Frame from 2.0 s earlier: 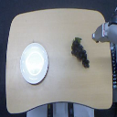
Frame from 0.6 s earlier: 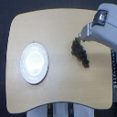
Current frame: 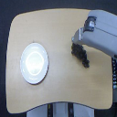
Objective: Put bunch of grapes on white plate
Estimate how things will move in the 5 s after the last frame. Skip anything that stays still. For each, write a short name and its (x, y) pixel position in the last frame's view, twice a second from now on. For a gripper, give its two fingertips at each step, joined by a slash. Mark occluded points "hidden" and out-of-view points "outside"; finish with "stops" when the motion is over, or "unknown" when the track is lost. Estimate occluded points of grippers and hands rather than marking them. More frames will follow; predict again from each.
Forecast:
bunch of dark grapes: (80, 52) (80, 52) (80, 52) (80, 52) (80, 53) (80, 53) (80, 54) (80, 54) (79, 54) (77, 50) (74, 45)
grey robot gripper: (77, 44)/(91, 45) (74, 45)/(88, 46) (73, 47)/(86, 48) (72, 49)/(85, 50) (72, 50)/(83, 50) (73, 50)/(82, 51) (73, 50)/(81, 51) (76, 50)/(79, 51) (76, 50)/(79, 50) (74, 46)/(77, 46) (71, 41)/(74, 41)

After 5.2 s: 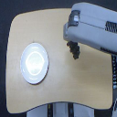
bunch of dark grapes: (73, 44) (59, 51) (47, 58) (39, 61) (36, 61) (36, 63) (35, 66) (34, 68) (34, 69) stops
grey robot gripper: (69, 39)/(73, 39) (55, 46)/(58, 46) (42, 53)/(46, 53) (35, 56)/(38, 56) (32, 56)/(36, 56) (31, 59)/(34, 58) (30, 62)/(33, 61) (30, 64)/(33, 64) (29, 66)/(32, 66) (27, 66)/(33, 65) (25, 65)/(34, 64)

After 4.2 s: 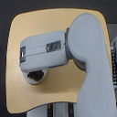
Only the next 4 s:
grey robot gripper: (28, 67)/(32, 66) (26, 65)/(34, 65) (24, 64)/(35, 63) (22, 60)/(36, 59) (21, 53)/(36, 53) (21, 46)/(36, 46) (35, 41)/(51, 41) (52, 35)/(69, 37) (65, 35)/(82, 37)

